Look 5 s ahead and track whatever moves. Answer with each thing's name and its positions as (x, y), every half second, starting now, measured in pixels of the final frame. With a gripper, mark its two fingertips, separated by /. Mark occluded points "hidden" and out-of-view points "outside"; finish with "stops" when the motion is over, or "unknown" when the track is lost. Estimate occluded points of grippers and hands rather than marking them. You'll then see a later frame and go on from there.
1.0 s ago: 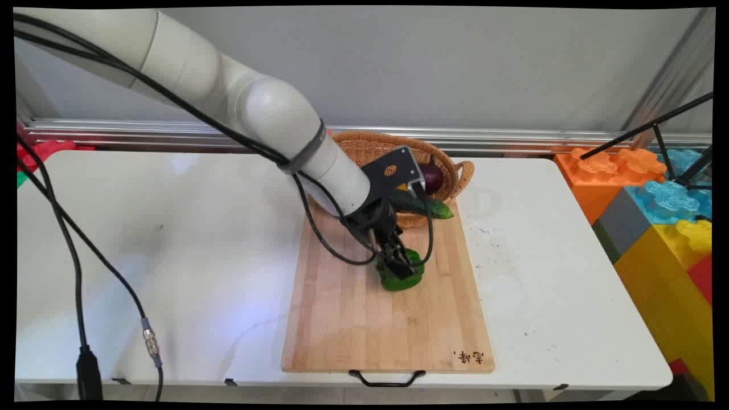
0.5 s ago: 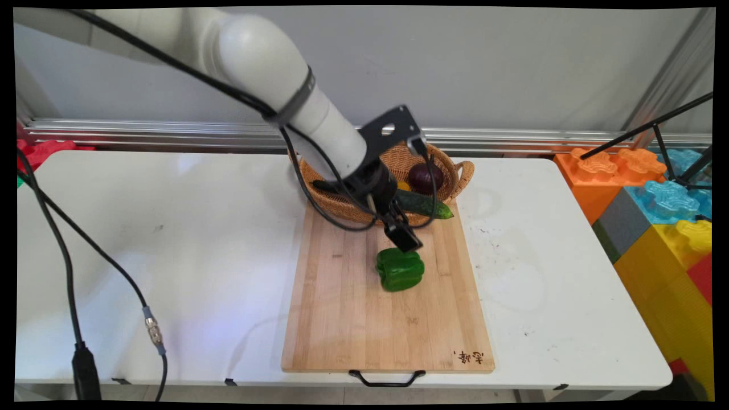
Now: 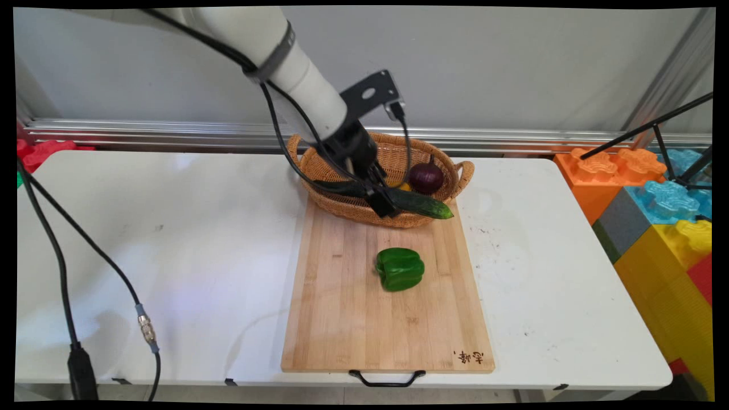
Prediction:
long green cucumber: (387, 198) (387, 198) (387, 198) (387, 198) (387, 198) (388, 198) (391, 195) (394, 184) (401, 163) (419, 156) (437, 203)
black robot gripper: (388, 214)/(388, 191) (360, 197)/(369, 169) (353, 192)/(374, 158) (349, 193)/(378, 158) (349, 198)/(380, 164) (350, 201)/(380, 170) (356, 196)/(373, 178) (360, 187)/(371, 173) (367, 172)/(375, 158) (381, 174)/(385, 158) (388, 226)/(390, 206)

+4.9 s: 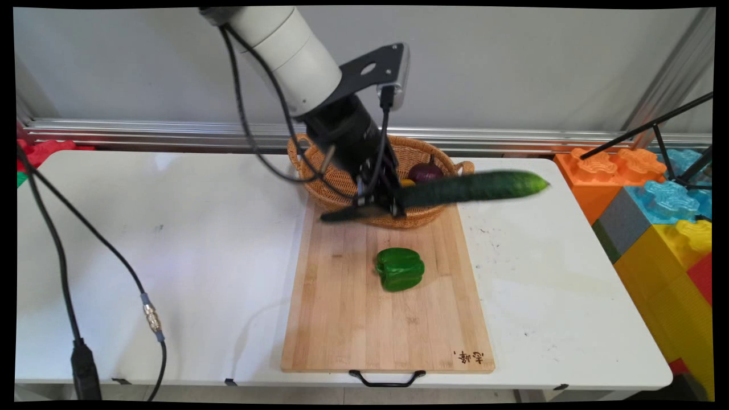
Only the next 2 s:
long green cucumber: (439, 192) (428, 271) (410, 293) (400, 302) (392, 310)
black robot gripper: (390, 215)/(392, 196) (376, 292)/(378, 273) (364, 313)/(368, 292) (364, 321)/(367, 296) (363, 325)/(367, 295)

